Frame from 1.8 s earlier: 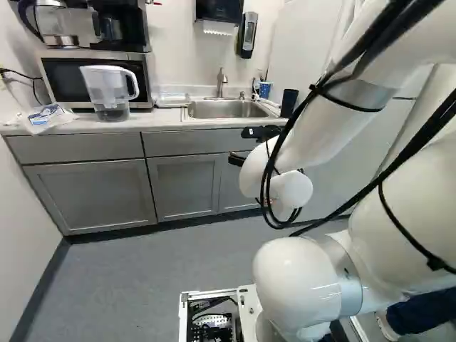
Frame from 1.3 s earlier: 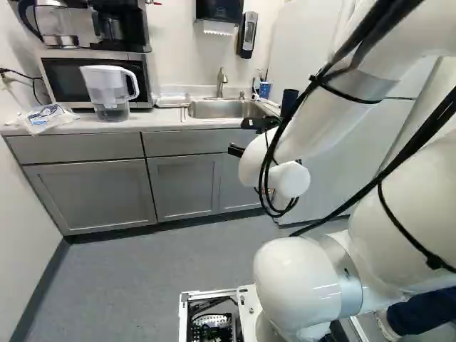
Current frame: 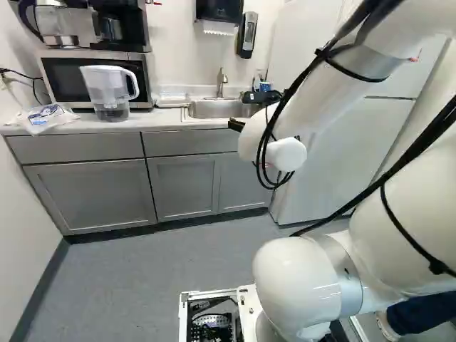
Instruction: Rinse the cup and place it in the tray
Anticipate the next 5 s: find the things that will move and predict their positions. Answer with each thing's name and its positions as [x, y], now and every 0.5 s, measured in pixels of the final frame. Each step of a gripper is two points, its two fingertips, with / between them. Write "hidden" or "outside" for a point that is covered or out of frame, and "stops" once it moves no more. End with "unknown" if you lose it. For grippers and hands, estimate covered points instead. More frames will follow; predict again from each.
black robot gripper: [232, 120]/[266, 119] [232, 110]/[266, 110] [232, 104]/[266, 104] [232, 97]/[267, 97] [232, 91]/[267, 91] [232, 86]/[268, 86] [232, 80]/[268, 80] [232, 73]/[269, 73] [232, 68]/[269, 68] [232, 63]/[269, 64] [232, 61]/[269, 61]

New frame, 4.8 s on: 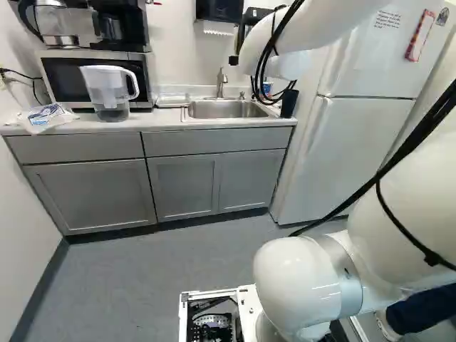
metal faucet handle: [221, 71] [221, 71] [221, 72] [221, 72] [222, 73] [222, 75] [221, 77] [220, 79] stops

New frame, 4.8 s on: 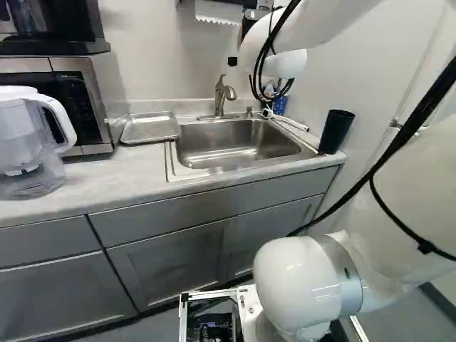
black robot gripper: [231, 61]/[268, 62] [228, 66]/[263, 67] [225, 71]/[259, 72] [222, 75]/[253, 76] [219, 76]/[249, 76] [218, 75]/[248, 76] [219, 77]/[250, 78] [222, 74]/[252, 75] [223, 66]/[253, 68] [224, 66]/[256, 67] [220, 69]/[254, 69]

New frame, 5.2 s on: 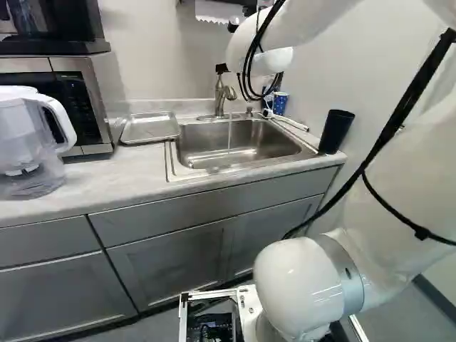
black robot gripper: [219, 70]/[253, 70] [216, 87]/[252, 86] [216, 106]/[252, 104] [219, 121]/[254, 119] [224, 123]/[258, 123] [230, 121]/[264, 124] [235, 118]/[269, 123] [237, 114]/[271, 122] [238, 110]/[271, 119] [240, 107]/[271, 116] [241, 101]/[271, 110]

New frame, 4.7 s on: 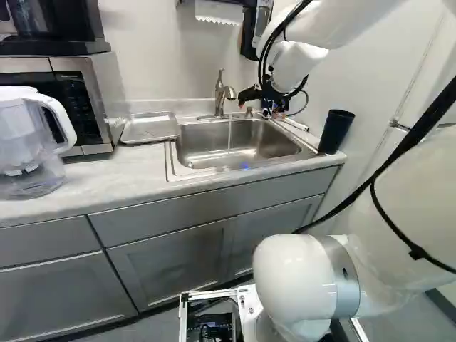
black robot gripper: [240, 106]/[271, 115] [242, 98]/[271, 108] [246, 100]/[275, 108] [248, 103]/[276, 111] [252, 107]/[279, 115] [261, 111]/[287, 120] [269, 116]/[295, 125] [278, 117]/[302, 127] [288, 113]/[310, 122] [295, 113]/[316, 122] [301, 116]/[321, 126]

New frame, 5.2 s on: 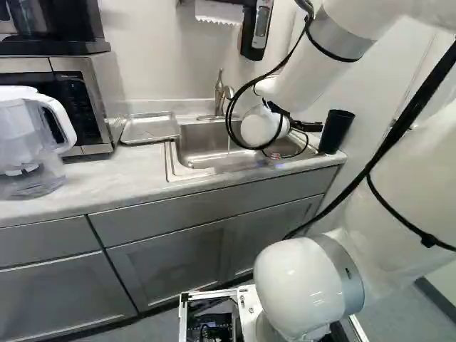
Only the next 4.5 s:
black robot gripper: [303, 117]/[323, 128] [308, 120]/[327, 132] [311, 122]/[328, 134] [314, 121]/[330, 134] [316, 122]/[332, 135] [320, 123]/[335, 136] [323, 124]/[340, 138] [327, 124]/[344, 138] [331, 123]/[349, 138] [336, 120]/[354, 134]

